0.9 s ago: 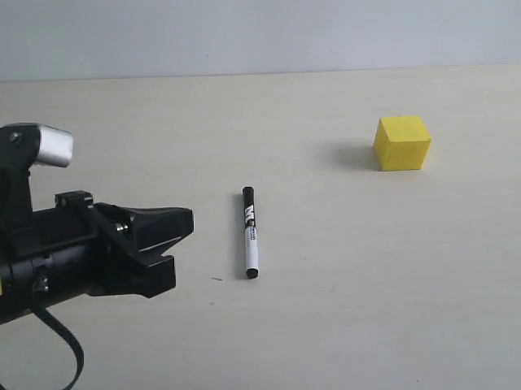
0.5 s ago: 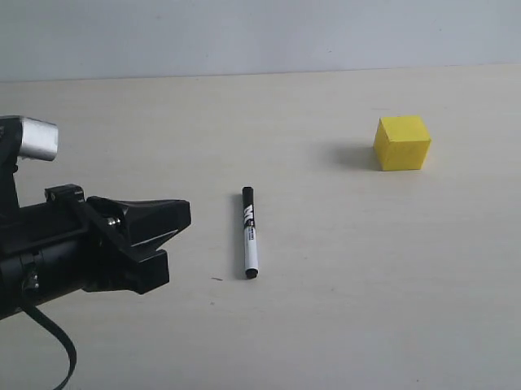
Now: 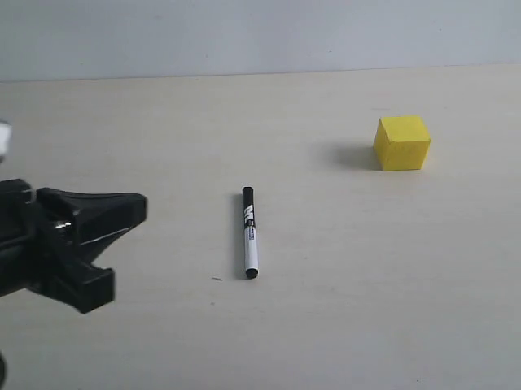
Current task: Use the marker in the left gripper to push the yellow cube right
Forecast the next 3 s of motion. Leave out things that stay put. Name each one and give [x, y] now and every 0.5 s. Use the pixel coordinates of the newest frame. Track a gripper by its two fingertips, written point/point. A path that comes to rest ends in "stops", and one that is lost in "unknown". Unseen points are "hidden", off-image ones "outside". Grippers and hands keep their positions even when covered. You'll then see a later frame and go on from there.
robot's left gripper: [146, 210]/[147, 210] outside outside outside outside stops

